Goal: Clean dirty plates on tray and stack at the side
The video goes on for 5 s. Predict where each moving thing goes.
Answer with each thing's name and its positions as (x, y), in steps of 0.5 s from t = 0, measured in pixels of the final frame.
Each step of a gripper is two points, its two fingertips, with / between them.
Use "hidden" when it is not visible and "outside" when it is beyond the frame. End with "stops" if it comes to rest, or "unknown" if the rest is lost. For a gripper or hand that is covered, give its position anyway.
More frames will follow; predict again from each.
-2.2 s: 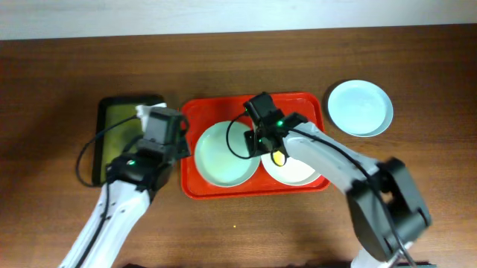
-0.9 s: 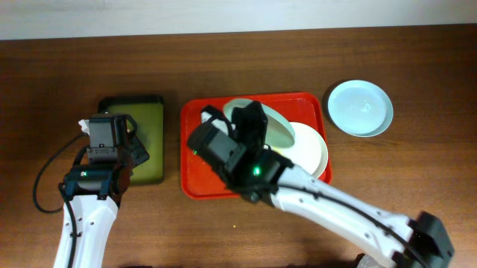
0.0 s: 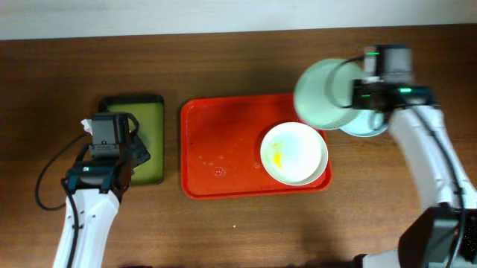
pale green plate: (329, 94) (354, 103) (363, 107) stops
white plate: (294, 153) (294, 153) (294, 153) (294, 153) (294, 153) (294, 153) (290, 156) (284, 159) (259, 160) (236, 162) (235, 162)
green and yellow sponge: hidden (134, 153) (134, 153) (134, 153) (134, 153) (134, 153) (134, 153) (144, 150) (180, 143) (216, 144) (230, 154)
robot's left gripper: (127, 150)/(127, 150) (130, 150)/(130, 150) (129, 150)/(129, 150) (130, 150)/(130, 150) (130, 150)/(130, 150) (130, 149)/(130, 149) (130, 149)/(130, 149) (136, 147)/(136, 147) (176, 137)/(176, 137) (224, 150)/(224, 150) (229, 155)/(229, 155)
robot's right gripper: (369, 94)/(369, 94) (404, 119)/(404, 119) (367, 117)/(380, 124) (319, 128)/(340, 129) (307, 134)/(328, 130) (306, 135)/(322, 131) (307, 150)/(318, 148) (311, 157)/(319, 157) (285, 163)/(285, 163) (265, 163)/(265, 163) (265, 163)/(265, 163)

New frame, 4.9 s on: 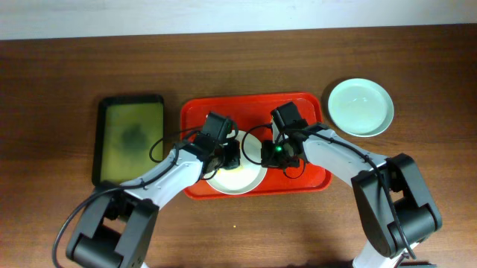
white plate: (235, 162) (234, 162) (233, 162) (233, 162) (233, 162) (233, 162) (233, 162) (233, 162) (233, 162) (232, 162) (252, 146)
green and yellow sponge: (230, 154) hidden (239, 160) (238, 155) (236, 148) (231, 144) (224, 148) (225, 150) (221, 164) (218, 158) (160, 145)
robot's left gripper: (233, 154)/(233, 154) (203, 155)/(203, 155) (239, 157)/(239, 157) (218, 163)/(218, 163) (215, 144)/(215, 144) (230, 142)/(230, 142) (205, 149)/(205, 149) (225, 149)/(225, 149) (213, 164)/(213, 164) (197, 153)/(197, 153) (155, 137)/(155, 137)
robot's right gripper: (265, 163)/(265, 163) (264, 163)/(265, 163) (265, 163)/(265, 163) (265, 163)/(265, 163) (265, 163)/(265, 163) (265, 163)/(265, 163) (264, 162)/(264, 162) (264, 163)/(264, 163) (264, 163)/(264, 163) (264, 163)/(264, 163) (284, 138)/(284, 138)

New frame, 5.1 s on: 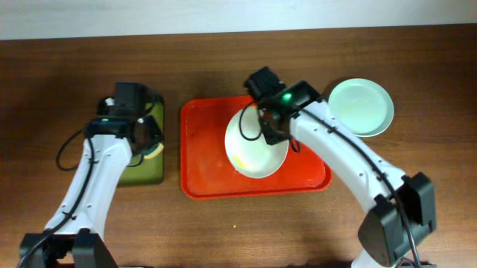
white plate: (256, 142) (267, 116) (269, 103) (272, 102) (273, 102) (272, 117) (356, 94) (364, 101) (362, 104) stops
green and yellow sponge: (149, 143) (141, 144) (137, 145) (138, 145) (138, 145) (138, 145) (138, 145) (138, 145) (136, 141) (134, 135) (134, 135)
robot's left gripper: (146, 140)/(146, 140) (133, 143)/(133, 143) (133, 143)/(133, 143) (134, 143)/(134, 143) (134, 143)/(134, 143) (135, 143)/(135, 143) (135, 143)/(135, 143) (135, 143)/(135, 143) (135, 143)/(135, 143) (130, 131)/(130, 131) (129, 134)/(132, 132)
robot's right gripper: (286, 128)/(286, 128) (270, 89)/(270, 89) (252, 104)/(252, 104) (271, 90)/(271, 90) (269, 87)/(269, 87) (302, 90)/(302, 90) (388, 105)/(389, 105) (399, 109)/(399, 110) (374, 100)/(401, 109) (318, 97)/(348, 99) (281, 102)/(313, 101)

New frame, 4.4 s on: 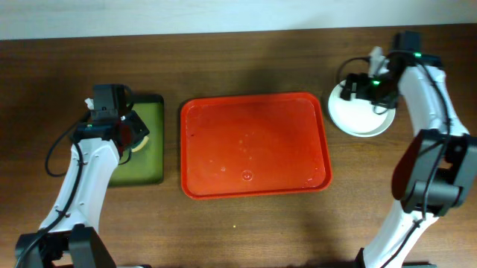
robot's left gripper: (130, 133)/(130, 133) (127, 128)/(129, 127) (126, 143)/(137, 136) (112, 148)/(146, 126) (113, 148)/(146, 126) (113, 148)/(147, 127) (113, 148)/(147, 127) (113, 148)/(147, 127) (113, 148)/(147, 127) (113, 148)/(147, 127) (112, 160)/(147, 138)
robot's right gripper: (337, 96)/(368, 101) (287, 104)/(317, 104) (274, 103)/(313, 89) (317, 194)/(358, 170) (317, 206)/(356, 183) (336, 202)/(379, 183) (321, 178)/(360, 165) (318, 167)/(355, 157) (325, 166)/(364, 158) stops

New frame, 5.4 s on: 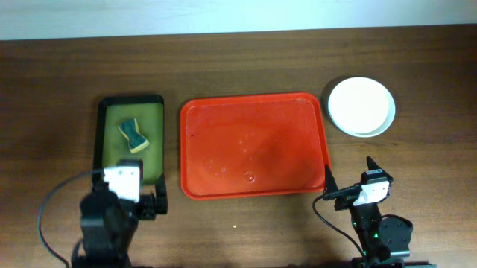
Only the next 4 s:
robot's left gripper: (120, 173)/(162, 174) (124, 171)/(166, 174) (124, 164)/(166, 167) (110, 172)/(153, 168) stops

